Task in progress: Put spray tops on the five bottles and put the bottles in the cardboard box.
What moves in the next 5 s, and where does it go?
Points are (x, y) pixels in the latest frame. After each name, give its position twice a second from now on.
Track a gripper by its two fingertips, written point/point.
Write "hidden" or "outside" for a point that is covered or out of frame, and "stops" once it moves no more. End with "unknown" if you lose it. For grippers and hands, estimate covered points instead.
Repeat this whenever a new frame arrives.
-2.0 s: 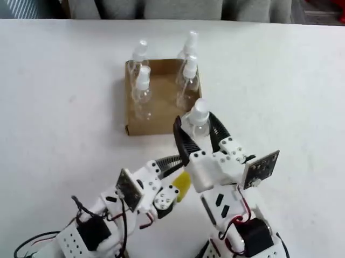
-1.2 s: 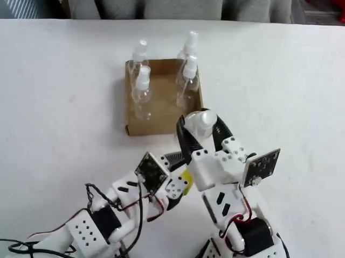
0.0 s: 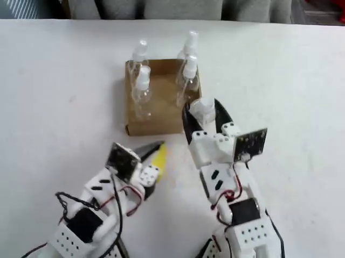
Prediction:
clear spray bottle: (202, 111) (199, 103) (195, 97) (193, 96) (191, 96) (190, 99) (190, 100) (189, 101) (190, 102) (191, 103) (192, 104)
left gripper: (163, 141)/(164, 144) (113, 121)/(116, 123) stops
right gripper: (187, 103)/(212, 98) (184, 95)/(208, 90) (182, 86)/(205, 83) (180, 85)/(203, 82) (179, 85)/(201, 82) (179, 88)/(200, 86) (179, 90)/(200, 88) (179, 91)/(199, 90) (179, 92)/(205, 90) (180, 93)/(212, 92) (181, 93)/(221, 92)

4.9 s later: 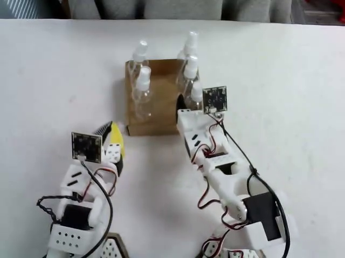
left gripper: (112, 121)/(114, 122) (112, 121)/(114, 122) (112, 121)/(114, 122) (112, 121)/(114, 122) (112, 121)/(114, 122) (112, 121)/(114, 122) (112, 121)/(114, 122) (112, 121)/(114, 122) (100, 123)/(103, 123) (91, 126)/(94, 127) (93, 135)/(97, 137)
right gripper: (181, 94)/(218, 92) (182, 91)/(230, 92) (183, 89)/(231, 90) (183, 88)/(234, 90) (186, 84)/(242, 90) (189, 78)/(247, 85) (190, 70)/(251, 77) (190, 61)/(255, 69) (201, 83)/(233, 86) (210, 107)/(216, 107) (210, 136)/(216, 135)

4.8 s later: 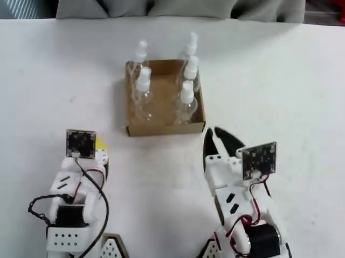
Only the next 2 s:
left gripper: (92, 131)/(95, 132) (96, 142)/(99, 143) (98, 150)/(101, 151) (99, 157)/(102, 158) (100, 164)/(103, 166)
right gripper: (209, 128)/(216, 127) (211, 149)/(217, 148) (213, 159)/(218, 160) (214, 168)/(220, 169) (215, 176)/(221, 177)

